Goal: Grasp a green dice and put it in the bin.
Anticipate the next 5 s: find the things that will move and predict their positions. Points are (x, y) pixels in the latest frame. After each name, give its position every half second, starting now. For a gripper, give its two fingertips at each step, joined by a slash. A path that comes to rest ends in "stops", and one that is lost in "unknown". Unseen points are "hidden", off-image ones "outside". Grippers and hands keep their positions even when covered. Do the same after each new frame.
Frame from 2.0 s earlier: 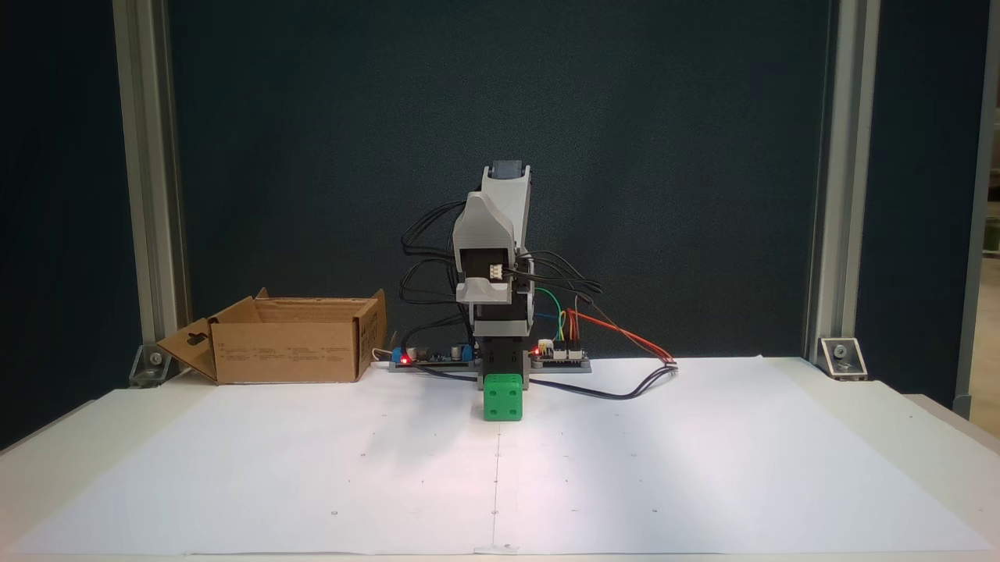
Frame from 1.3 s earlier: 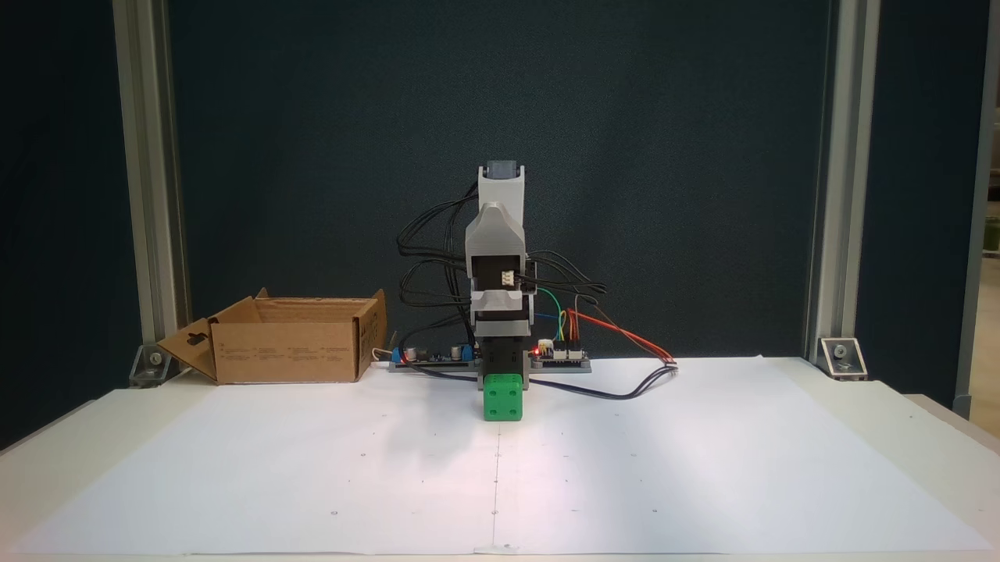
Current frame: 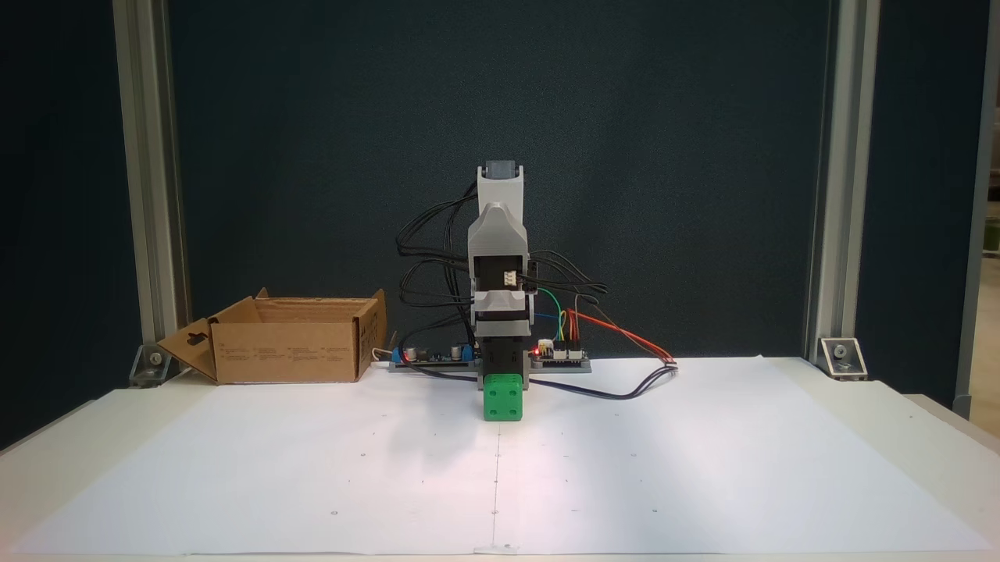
gray robot gripper: (495, 206)/(497, 295) (495, 239)/(497, 328) (483, 240)/(486, 331) (486, 262)/(495, 308) (489, 290)/(498, 301) (498, 318)/(502, 315) (502, 345)/(503, 339) (503, 367)/(503, 359) (503, 390)/(503, 379) (503, 395)/(503, 384) (499, 408)/(501, 393)

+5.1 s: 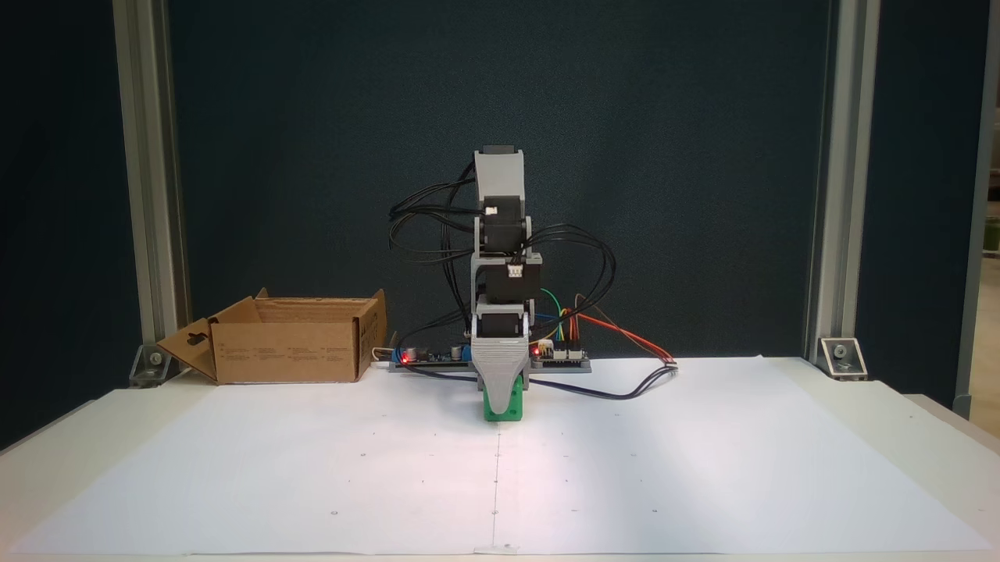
green dice: (503, 397) (502, 396) (487, 384) (412, 328) (338, 272) (303, 275) (294, 316) hidden hidden hidden hidden
gray robot gripper: (498, 411)/(500, 395) (498, 414)/(500, 396) (480, 404)/(487, 387) (394, 340)/(419, 338) (309, 277)/(352, 290) (271, 268)/(324, 283) (264, 296)/(322, 303) (197, 222)/(247, 275) (337, 159)/(373, 250) (491, 230)/(491, 317) (488, 255)/(488, 348)

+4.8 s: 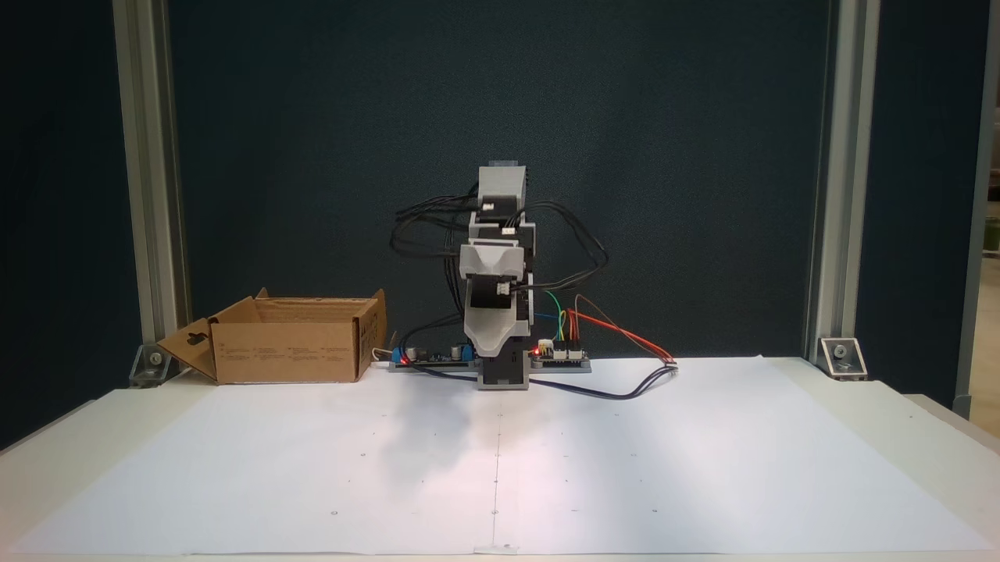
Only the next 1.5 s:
gray robot gripper: (487, 262)/(487, 353) (489, 245)/(489, 342) (490, 235)/(492, 330) (492, 224)/(494, 318)

